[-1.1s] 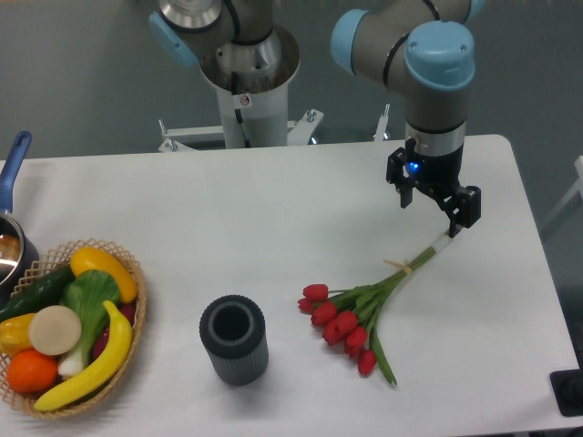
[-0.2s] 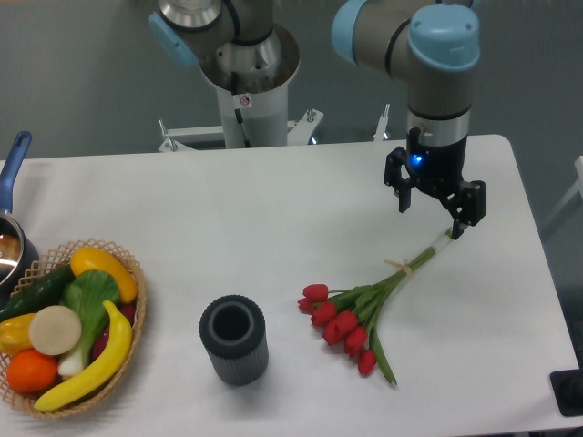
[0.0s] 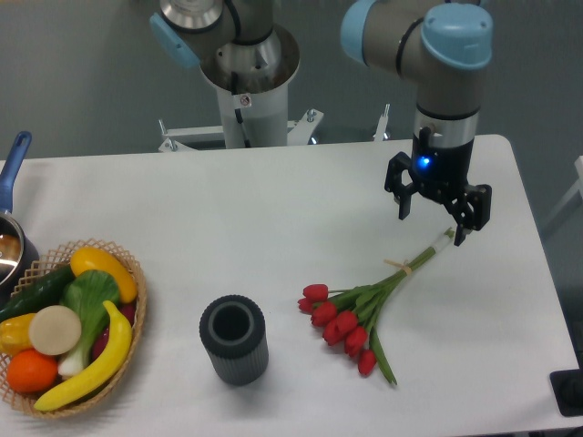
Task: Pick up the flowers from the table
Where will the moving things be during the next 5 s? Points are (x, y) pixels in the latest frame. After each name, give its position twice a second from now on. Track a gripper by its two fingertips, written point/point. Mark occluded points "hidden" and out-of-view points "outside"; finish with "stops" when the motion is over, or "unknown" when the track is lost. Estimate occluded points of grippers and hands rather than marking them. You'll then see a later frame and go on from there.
bouquet of red tulips: (363, 310) (363, 310) (363, 310) (363, 310) (363, 310) (363, 310) (363, 310) (363, 314) (368, 314) (386, 309) (433, 278)
gripper: (459, 239)/(406, 216) (445, 266)/(398, 238) (424, 282)/(382, 253) (420, 286)/(378, 260) (415, 296)/(376, 267) (405, 301)/(369, 271) (397, 297)/(373, 278) (392, 293)/(379, 283) (397, 292)/(385, 282) (411, 287)/(397, 278) (453, 264)/(434, 257)

